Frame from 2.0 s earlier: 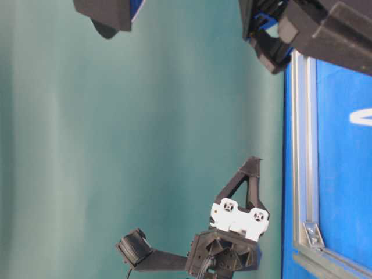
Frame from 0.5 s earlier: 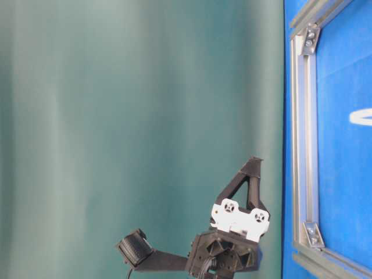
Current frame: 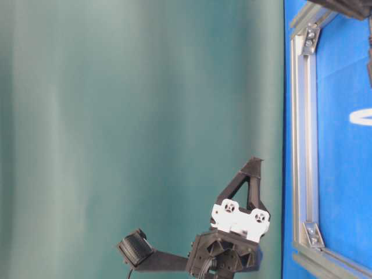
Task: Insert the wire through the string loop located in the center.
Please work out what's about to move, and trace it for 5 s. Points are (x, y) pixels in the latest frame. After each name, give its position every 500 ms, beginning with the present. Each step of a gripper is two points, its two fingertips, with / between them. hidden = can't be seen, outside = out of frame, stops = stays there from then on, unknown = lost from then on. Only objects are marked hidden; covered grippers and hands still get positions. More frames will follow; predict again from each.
black USB cable: (370, 63) (366, 66) (365, 68) (365, 68) (365, 68) (366, 80) (370, 132) (371, 169) stops
left gripper: (260, 159)/(257, 158) (260, 159)/(257, 158) (260, 159)/(257, 158) (260, 159)/(257, 158) (260, 159)/(257, 158) (260, 159)/(257, 158) (260, 159)/(257, 158) (264, 158)/(261, 156) (285, 162)/(280, 160) (312, 175)/(304, 171) (329, 183)/(316, 177)
right gripper: (364, 18)/(371, 14) (357, 23)/(366, 16) (356, 25)/(365, 18) (356, 25)/(365, 18) (356, 26)/(365, 18) (356, 40)/(366, 33) (364, 93)/(371, 86) (367, 119)/(371, 110) stops

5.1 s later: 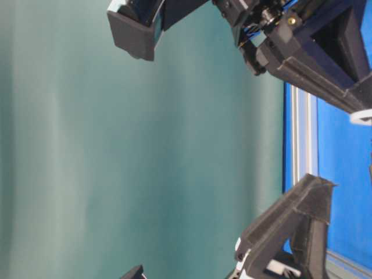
black USB cable: (371, 169) (371, 169) (371, 169) (371, 169) (371, 165) (370, 155) (369, 146) (367, 151) (365, 191) (366, 240) (366, 249)
left gripper: (332, 184)/(319, 178) (357, 182)/(348, 173) (371, 180)/(365, 170) (371, 179)/(366, 169) (371, 179)/(367, 171) (371, 180)/(368, 175) (371, 181)/(369, 179) (371, 195)/(369, 194) (371, 239)/(370, 237) outside outside
right gripper: (367, 119)/(371, 110) (367, 119)/(371, 110) (367, 119)/(371, 110) (367, 119)/(371, 110) (366, 118)/(371, 106) (364, 117)/(371, 96) (361, 116)/(371, 86) (361, 115)/(371, 82) stops

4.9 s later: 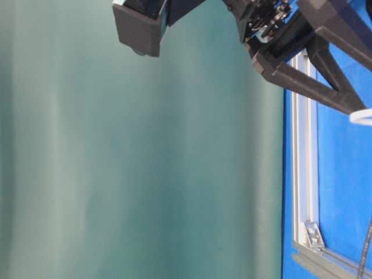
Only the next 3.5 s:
right gripper: (363, 113)/(371, 80) (363, 113)/(371, 80) (336, 107)/(357, 77) (310, 101)/(343, 74) (292, 97)/(328, 70) stops

